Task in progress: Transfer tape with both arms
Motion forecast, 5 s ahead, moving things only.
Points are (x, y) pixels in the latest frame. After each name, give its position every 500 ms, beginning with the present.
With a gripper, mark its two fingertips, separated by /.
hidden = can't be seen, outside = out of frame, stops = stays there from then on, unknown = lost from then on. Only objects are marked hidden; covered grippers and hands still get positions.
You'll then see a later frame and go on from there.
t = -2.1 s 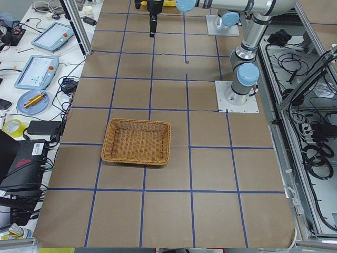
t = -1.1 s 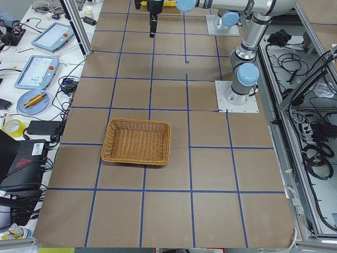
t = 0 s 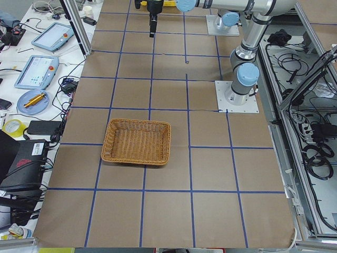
robot's right gripper: outside outside outside outside outside outside outside outside outside (173, 0)/outside outside

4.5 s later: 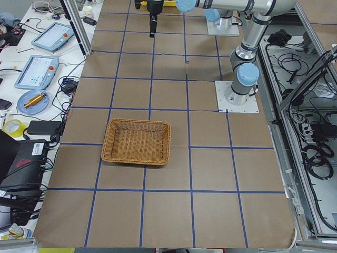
yellow tape roll: hidden hidden hidden hidden hidden (145, 45) (146, 48) (147, 52) stops
robot's left gripper: (152, 38)/(151, 27) (152, 38)/(151, 27) (152, 38)/(151, 27) (152, 38)/(151, 27) (152, 38)/(151, 27) (152, 38)/(151, 27) (151, 39)/(151, 28) (150, 41)/(150, 30) (147, 45)/(146, 35) (142, 45)/(141, 35) (141, 49)/(140, 39)
robot's right gripper: (173, 0)/outside outside outside outside (145, 25)/(146, 23) (141, 45)/(142, 44) (142, 53)/(144, 51) (142, 53)/(146, 49) (140, 31)/(146, 25) (154, 8)/(155, 1) (159, 2)/outside

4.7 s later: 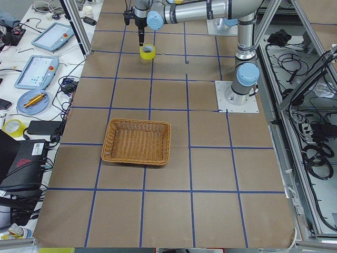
yellow tape roll: (147, 52) (147, 52) (147, 52) (147, 52) (143, 54) (139, 56) (137, 69) (137, 93) (138, 117) (136, 131) (134, 139)
robot's left gripper: (141, 46)/(141, 37) (142, 50)/(141, 41) (146, 54)/(146, 46) (147, 57)/(147, 52) (144, 54)/(145, 52) (137, 56)/(138, 54) (132, 70)/(133, 68) (133, 98)/(134, 95) (134, 124)/(136, 121) (129, 136)/(131, 133) (128, 136)/(132, 128)
robot's right gripper: (157, 5)/outside (158, 1)/outside (159, 1)/outside (161, 0)/outside outside stops

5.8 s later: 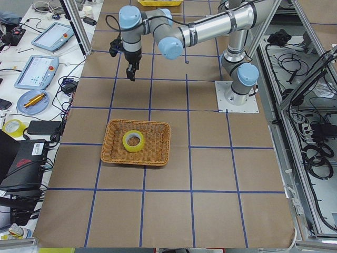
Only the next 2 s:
robot's left gripper: (133, 81)/(137, 70) (145, 49)/(147, 40) (156, 44)/(157, 35) stops

